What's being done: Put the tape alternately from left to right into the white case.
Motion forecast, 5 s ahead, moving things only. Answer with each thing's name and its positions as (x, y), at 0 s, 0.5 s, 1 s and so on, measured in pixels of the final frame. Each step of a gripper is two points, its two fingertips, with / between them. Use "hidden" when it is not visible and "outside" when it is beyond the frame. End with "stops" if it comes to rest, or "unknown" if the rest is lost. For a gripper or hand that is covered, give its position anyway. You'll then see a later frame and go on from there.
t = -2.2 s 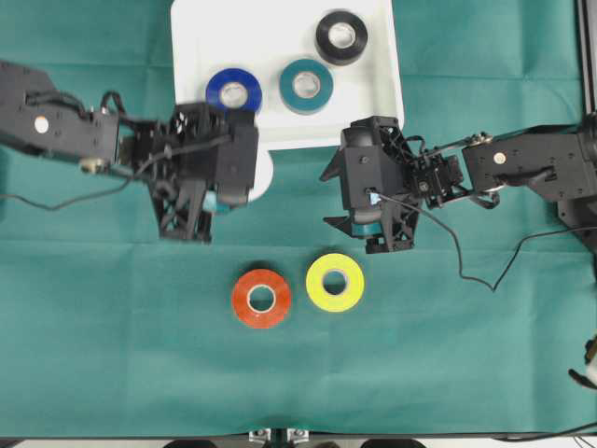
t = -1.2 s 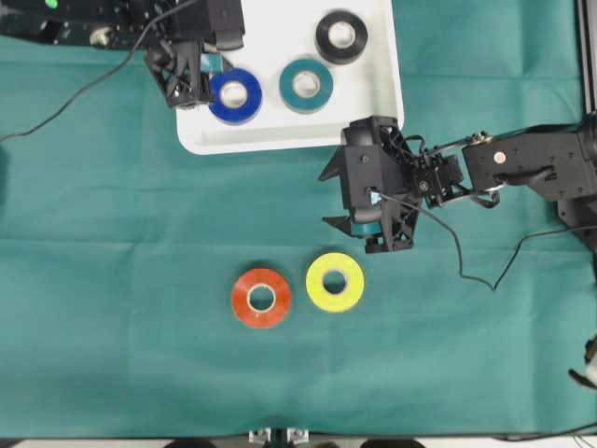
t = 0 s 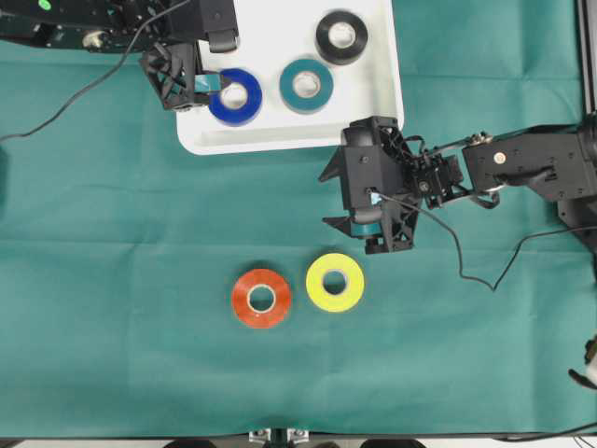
yellow tape roll: (335, 282) (335, 282) (335, 282) (335, 282) (335, 282) (335, 282) (335, 282) (335, 282) (336, 277) (337, 268) (338, 252)
robot's left gripper: (225, 41)/(230, 78) (225, 78)/(226, 115) (233, 156)/(228, 194) (229, 201)/(222, 238) (225, 221)/(217, 259) stops
robot's right gripper: (326, 225)/(324, 176) (326, 225)/(324, 176) (326, 225)/(324, 176) (326, 225)/(325, 176) (326, 225)/(325, 176) (327, 238)/(325, 189) (337, 277)/(334, 228) (340, 282)/(337, 236) (332, 285)/(330, 239) (329, 271)/(329, 253) (334, 248)/(334, 229)

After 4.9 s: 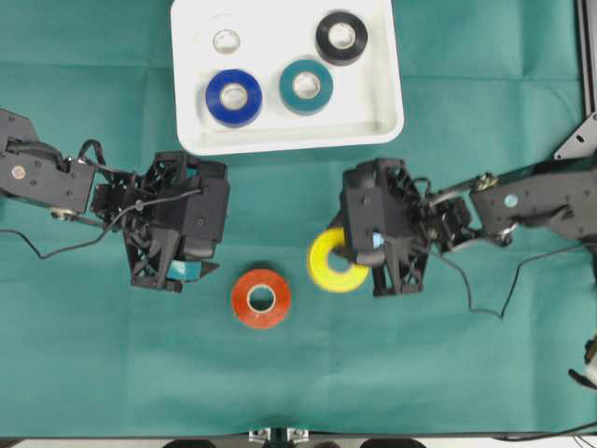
yellow tape roll: (339, 260) (335, 204) (332, 147) (338, 111) (347, 98) (352, 91) (355, 88) (355, 92) stops
robot's right gripper: (333, 253)/(333, 234) (326, 215)/(326, 195) (323, 132)/(328, 114) (337, 100)/(342, 83) (350, 88)/(356, 72) (354, 81)/(361, 65) (356, 77)/(363, 61) (354, 91)/(374, 47) (355, 89)/(373, 48) (345, 107)/(360, 64) (338, 167)/(343, 120)

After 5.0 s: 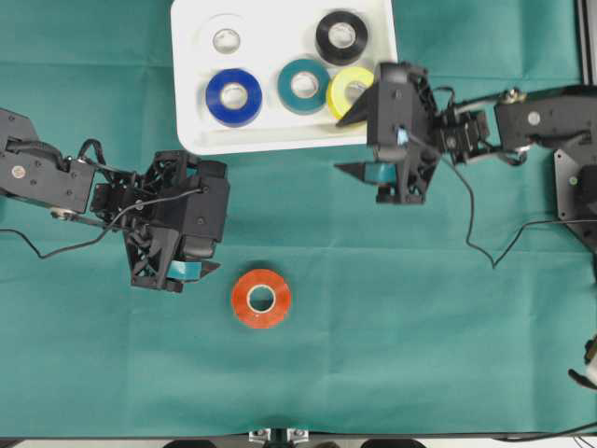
red tape roll: (261, 299) (261, 299) (261, 299) (261, 299) (261, 299) (261, 299) (261, 299) (259, 299) (260, 296) (260, 264) (270, 187)
robot's left gripper: (225, 222)/(218, 259) (225, 221)/(218, 259) (228, 232)/(225, 270) (226, 248)/(236, 280) (238, 264)/(250, 296) (244, 265)/(258, 297) (248, 268)/(261, 296) (254, 280)/(256, 284) (257, 280)/(258, 284) (258, 243)/(260, 248) (267, 169)/(269, 173)
robot's right gripper: (338, 168)/(343, 121) (346, 209)/(348, 163) (353, 212)/(356, 167) stops

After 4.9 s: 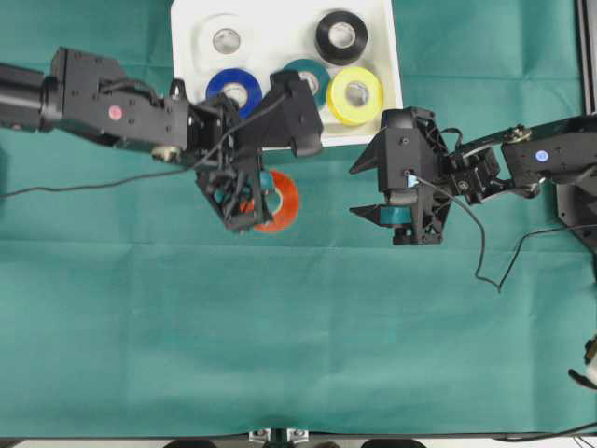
red tape roll: (268, 201) (280, 130) (283, 61) (281, 29) (281, 29) (283, 39) stops
robot's left gripper: (267, 182)/(268, 186) (278, 111)/(279, 115) (281, 42)/(283, 46) (278, 3)/(279, 7) (279, 6)/(280, 10) outside/(291, 41) (275, 42)/(281, 88) (276, 115)/(274, 161) (263, 170)/(257, 216) (257, 169)/(252, 215) (234, 166)/(228, 212)
robot's right gripper: (354, 214)/(356, 169) (354, 214)/(356, 169) (351, 214)/(353, 168) (348, 214)/(350, 168) (347, 214)/(349, 168) (347, 214)/(349, 168) (347, 214)/(349, 168) (347, 214)/(349, 168) (347, 214)/(349, 168) (347, 213)/(350, 168) (364, 201)/(368, 154)

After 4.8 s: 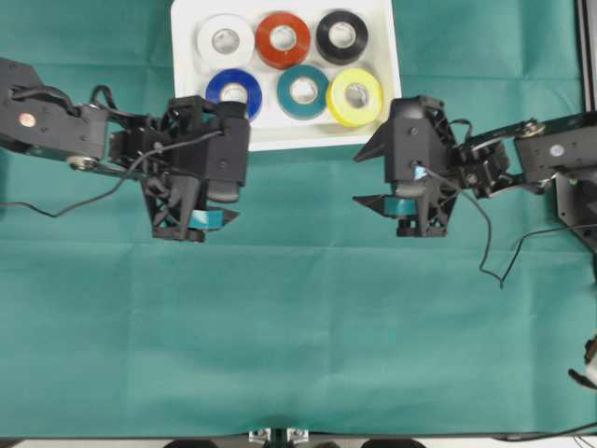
robot's left gripper: (245, 166)/(239, 213) (210, 163)/(204, 210) (190, 155)/(184, 203) (166, 148)/(160, 197) (141, 143)/(135, 194) (118, 139)/(112, 190) (116, 140)/(109, 191) (116, 140)/(109, 191) (115, 140)/(109, 191) (108, 137)/(102, 189) (95, 136)/(89, 188)
robot's right gripper: (356, 204)/(360, 157) (382, 197)/(385, 149) (415, 189)/(418, 140) (459, 176)/(462, 126) (478, 176)/(479, 126) (484, 177)/(485, 128) (485, 176)/(486, 127) (485, 176)/(486, 127) (485, 176)/(486, 127) (488, 174)/(489, 125) (488, 171)/(490, 121)

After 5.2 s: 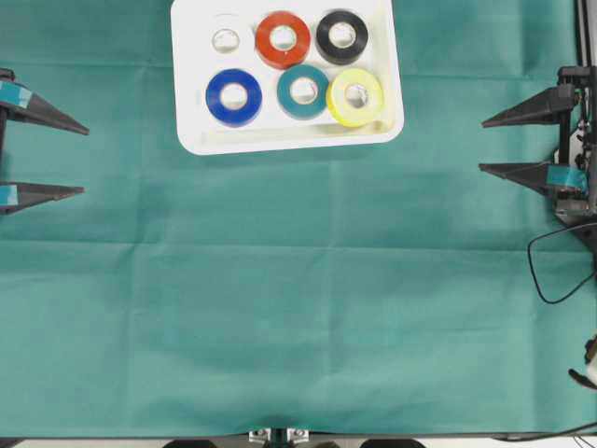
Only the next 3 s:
robot's left gripper: (89, 136)/(83, 188) (83, 135)/(77, 185) (79, 134)/(74, 185) (79, 133)/(74, 184) (68, 121)/(63, 176) (66, 122)/(61, 176) (69, 128)/(64, 181)

